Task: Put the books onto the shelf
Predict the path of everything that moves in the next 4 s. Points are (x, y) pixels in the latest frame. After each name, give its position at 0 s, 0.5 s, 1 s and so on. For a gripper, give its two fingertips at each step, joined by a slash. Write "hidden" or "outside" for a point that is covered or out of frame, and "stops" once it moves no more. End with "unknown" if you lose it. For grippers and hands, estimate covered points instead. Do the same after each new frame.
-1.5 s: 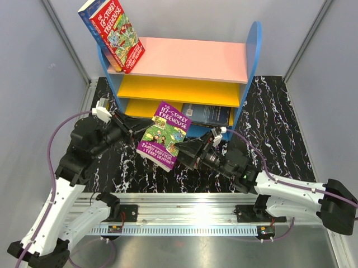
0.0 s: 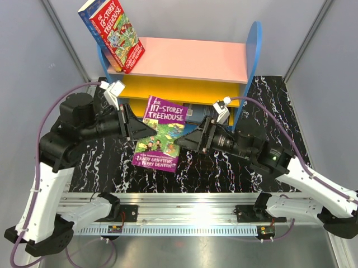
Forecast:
purple Treehouse book: (160, 134) (141, 81) (133, 36) (139, 33) (133, 34) (128, 35) (126, 36) (128, 37) (133, 40)
robot's left gripper: (153, 130)/(155, 130) (131, 78)/(135, 78) (130, 41)/(135, 40) (135, 39)/(141, 39) (129, 43)/(135, 43) (116, 44)/(128, 42) (108, 43)/(135, 38) (102, 44)/(129, 38) (83, 51)/(111, 42)
robot's right gripper: (175, 141)/(181, 143) (216, 142)/(223, 145) (227, 148)/(233, 155) (223, 151)/(230, 159) (222, 152)/(228, 160) (223, 153)/(228, 161) stops

